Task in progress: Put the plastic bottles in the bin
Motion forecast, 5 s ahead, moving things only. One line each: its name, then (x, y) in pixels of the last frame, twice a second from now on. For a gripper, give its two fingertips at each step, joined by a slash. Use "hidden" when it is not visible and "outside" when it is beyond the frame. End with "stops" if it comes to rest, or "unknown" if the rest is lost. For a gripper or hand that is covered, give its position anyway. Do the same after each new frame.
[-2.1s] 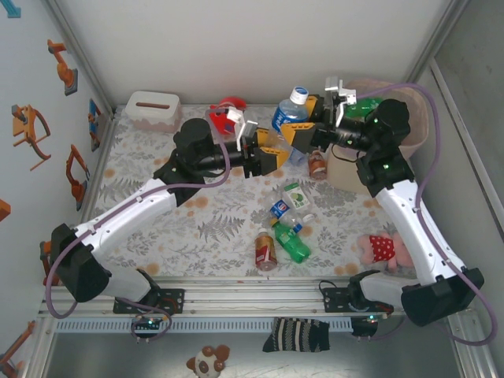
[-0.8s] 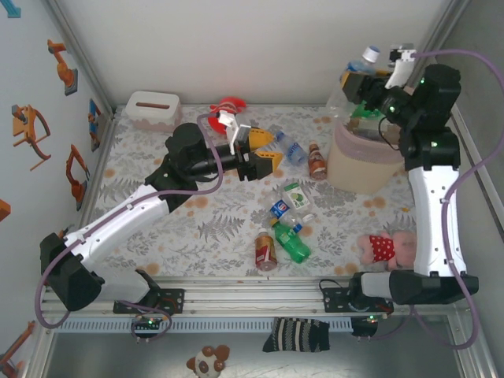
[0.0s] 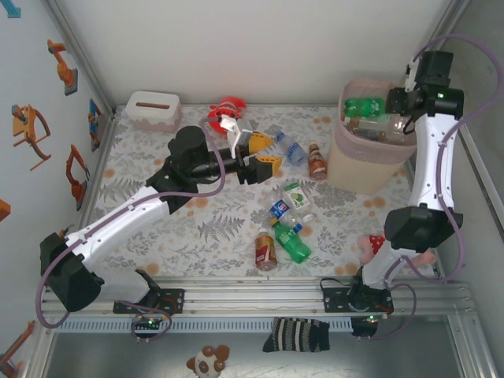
water bottle with blue label and white cap: (399, 113) (392, 125) (385, 133) (379, 135) stops
amber tea bottle with red label: (265, 250) (265, 250) (265, 250) (265, 250) (265, 250) (265, 250) (265, 250) (265, 250) (265, 250) (262, 246) (253, 225)
robot's left gripper: (272, 143)/(280, 163) (272, 145)/(280, 165) (272, 143)/(280, 163) (273, 145)/(281, 162) (260, 153)/(273, 162) (241, 192)/(260, 195) (250, 240)/(272, 241) (253, 257)/(277, 254) (259, 263)/(277, 259) (259, 263)/(274, 261) (247, 241)/(261, 240)
robot's right gripper: (394, 103)/(415, 105) (388, 124)/(407, 125) (381, 128)/(408, 131) (390, 115)/(419, 119) (385, 114)/(411, 121) (377, 126)/(401, 134) (373, 129)/(395, 137) (371, 129)/(393, 137) (373, 127)/(395, 135) (371, 128)/(394, 135) (362, 128)/(382, 133)

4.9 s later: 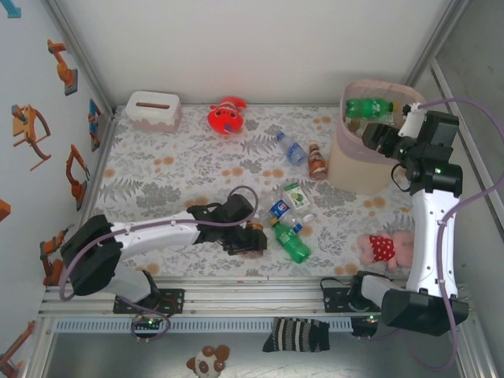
amber tea bottle with red label: (254, 235) (250, 197) (257, 179) (265, 165) (268, 165) (269, 165) (299, 138) (336, 104) (358, 103) (367, 119) (363, 122)
robot's left gripper: (250, 250)/(264, 249) (249, 207)/(262, 212) (265, 177)/(273, 192) (273, 167)/(277, 187) (276, 167)/(280, 187) (276, 166)/(280, 187) (272, 159)/(279, 188) (265, 160)/(273, 189) stops
robot's right gripper: (367, 130)/(389, 137) (334, 125)/(350, 124) (306, 135)/(314, 118) (285, 163)/(284, 134) (267, 178)/(264, 152) (267, 175)/(265, 156) (273, 163)/(274, 145) (318, 108)/(328, 98) (365, 90)/(379, 93) (357, 118)/(371, 123) (345, 130)/(358, 134)

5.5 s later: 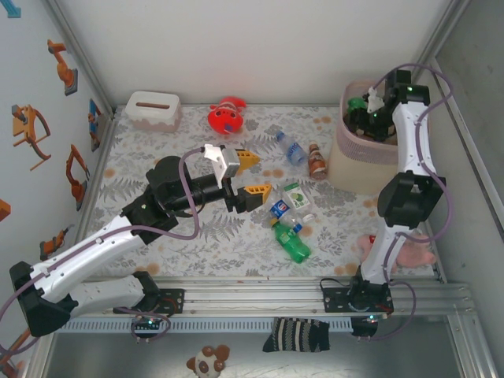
green soda bottle: (291, 241) (291, 241) (291, 241) (291, 241) (291, 241) (290, 241) (290, 242) (289, 243) (282, 234) (282, 206) (314, 156)
robot's left gripper: (259, 160)/(270, 188) (258, 159)/(270, 186) (253, 159)/(269, 176) (234, 156)/(252, 162) (215, 160)/(233, 162) (209, 163)/(227, 164) (206, 164)/(225, 164) stops
robot's right gripper: (343, 131)/(361, 138) (356, 121)/(376, 126) (340, 119)/(362, 118) (297, 164)/(316, 155) (284, 218)/(300, 209) (279, 243)/(299, 231) (279, 248)/(298, 236) (280, 249)/(295, 239) (275, 242)/(289, 234) (269, 214)/(284, 206) (296, 159)/(314, 156)

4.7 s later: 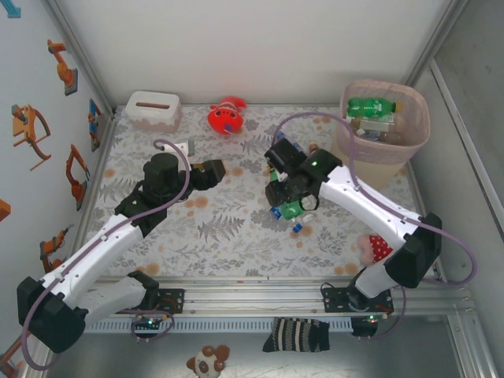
green soda bottle: (284, 194) (329, 138) (375, 113) (393, 119) (392, 128) stops
robot's right gripper: (274, 198)/(291, 192) (315, 140)/(333, 138) (370, 104)/(389, 107) (387, 119)/(405, 123) (380, 140)/(397, 143) (376, 143)/(399, 147) (386, 127)/(411, 133) (380, 118)/(403, 123) (321, 139)/(343, 136) (282, 186)/(300, 176) (268, 203)/(284, 191)

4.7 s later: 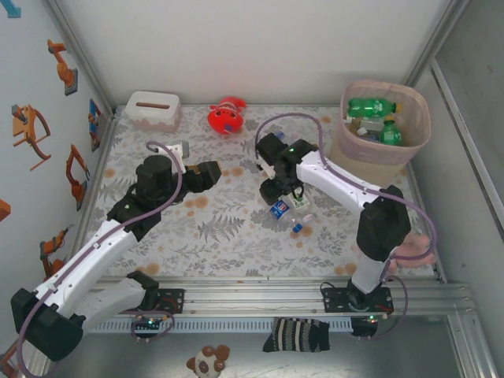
clear Pepsi bottle with blue cap: (283, 212) (283, 212) (282, 212) (281, 212) (280, 204) (280, 184) (320, 134) (367, 107) (382, 116) (376, 132) (375, 132)
robot's right gripper: (271, 198)/(288, 186) (267, 208)/(283, 197) (267, 216)/(283, 206) (268, 216)/(281, 207) (267, 215)/(280, 207) (267, 186)/(281, 179) (303, 130)/(319, 127) (366, 87)/(383, 91) (374, 111)/(390, 115) (365, 131)/(380, 135) (361, 132)/(382, 138)

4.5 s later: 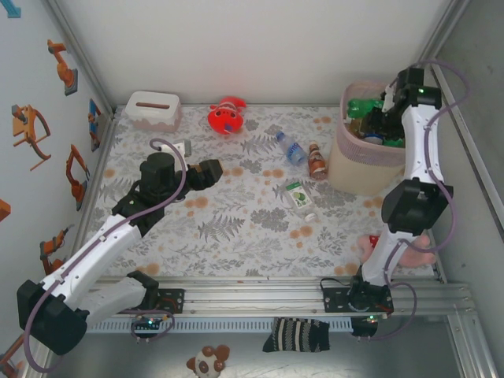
clear bottle with green-white label: (299, 198) (299, 198) (299, 198) (299, 198) (299, 198) (299, 198) (299, 198) (299, 198) (296, 197) (290, 188) (287, 170)
robot's left gripper: (202, 166)/(220, 164) (202, 166)/(220, 164) (206, 169)/(223, 165) (230, 173)/(248, 165) (271, 182)/(294, 173) (280, 188)/(306, 181) (284, 190)/(306, 186) (286, 187)/(306, 184) (286, 185)/(304, 183) (280, 170)/(298, 170) (287, 141)/(303, 147)
robot's right gripper: (365, 131)/(380, 135) (361, 132)/(382, 138) (374, 118)/(399, 125) (372, 116)/(398, 122) (372, 119)/(397, 125) (371, 120)/(396, 126) (370, 121)/(395, 127) (371, 121)/(395, 127) (371, 121)/(396, 127) (368, 125)/(393, 129) (354, 123)/(374, 121)

